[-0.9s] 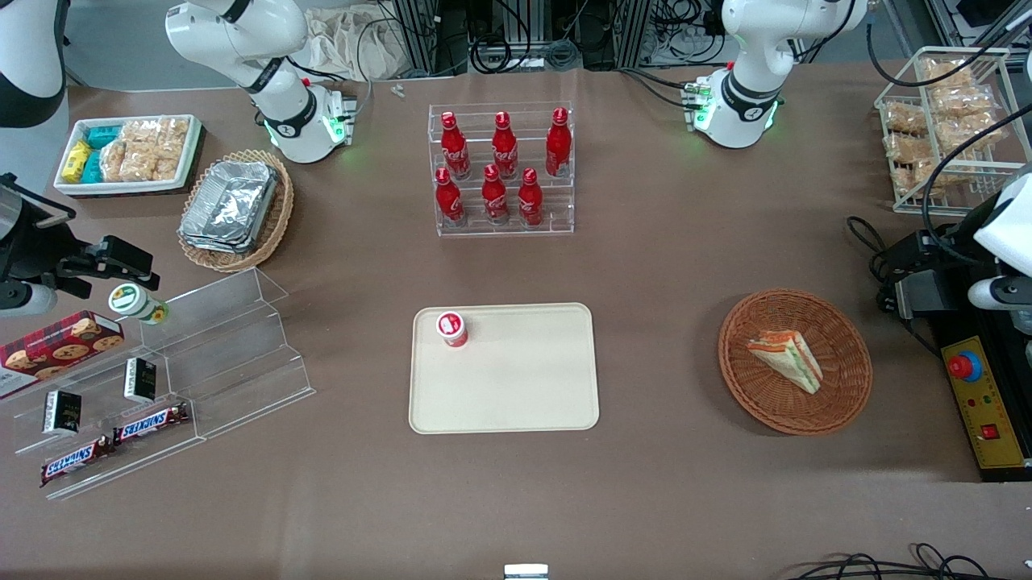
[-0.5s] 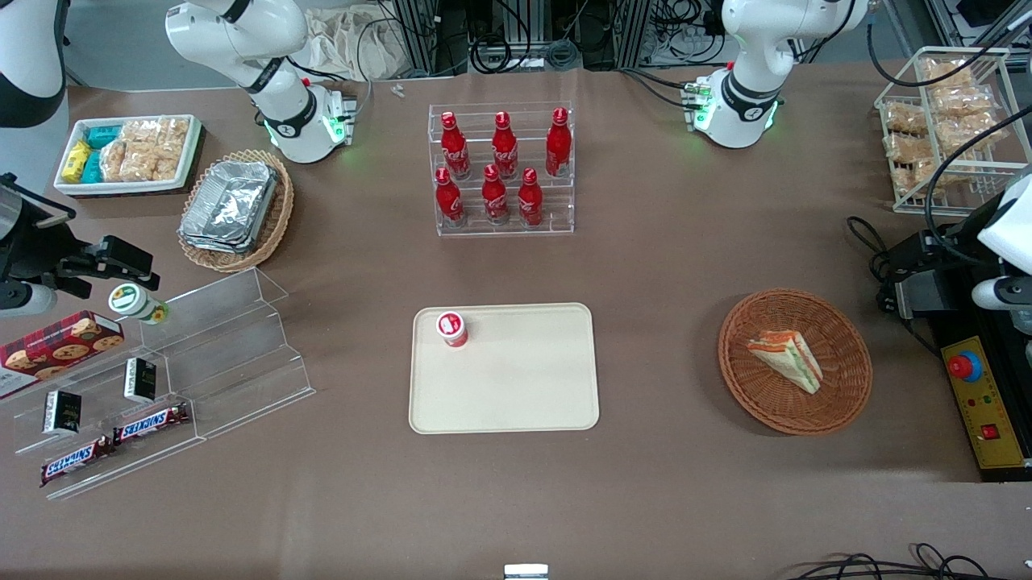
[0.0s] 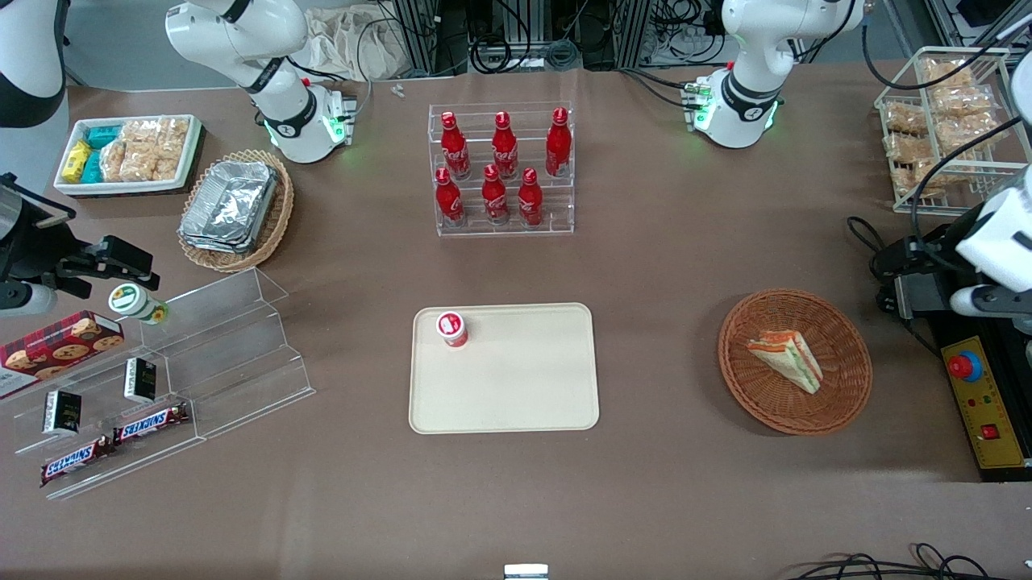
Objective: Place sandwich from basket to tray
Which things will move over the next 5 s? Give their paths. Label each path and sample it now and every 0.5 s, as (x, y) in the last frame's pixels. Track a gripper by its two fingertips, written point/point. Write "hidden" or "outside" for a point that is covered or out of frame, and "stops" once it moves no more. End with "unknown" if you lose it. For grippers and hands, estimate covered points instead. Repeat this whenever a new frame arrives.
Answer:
wrapped triangular sandwich: (787, 358) (787, 358) (787, 358) (787, 358) (787, 358) (787, 358) (793, 346) (806, 321) (819, 297) (771, 282) (698, 278)
gripper: (881, 280)/(950, 281) (825, 298)/(885, 301) (801, 312)/(855, 311) (796, 339)/(839, 320) (784, 361)/(815, 332) (780, 368)/(808, 339) (787, 368)/(807, 346) (809, 348)/(814, 341) (838, 307)/(844, 301) (780, 291)/(788, 287) (694, 283)/(703, 281)

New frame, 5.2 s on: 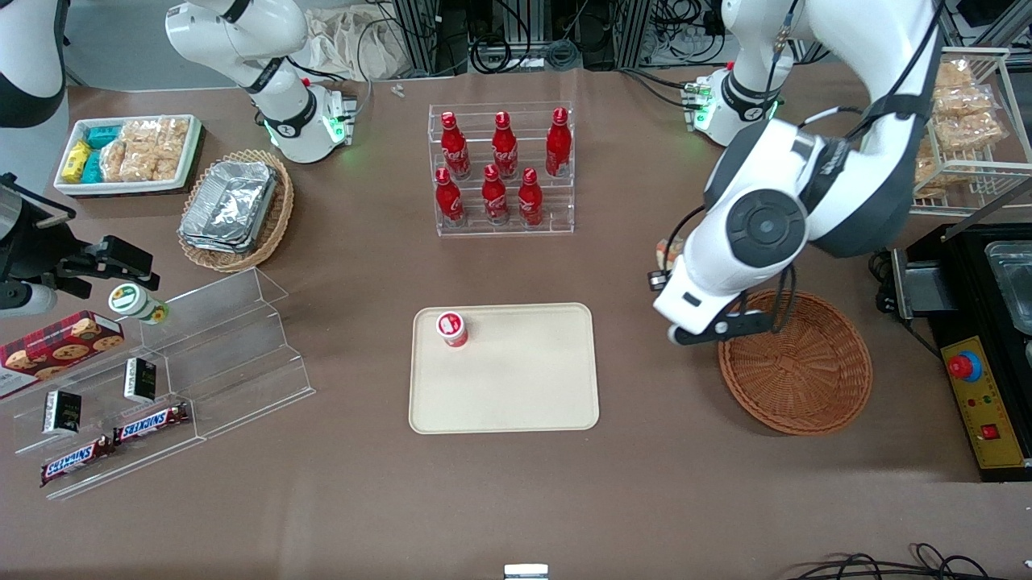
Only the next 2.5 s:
wrapped triangular sandwich: (676, 277) hidden (568, 358) stops
gripper: (677, 288)/(686, 286) (613, 326)/(621, 326) (572, 348)/(579, 348) (562, 355)/(572, 355) (546, 349)/(585, 347) (595, 314)/(643, 313)

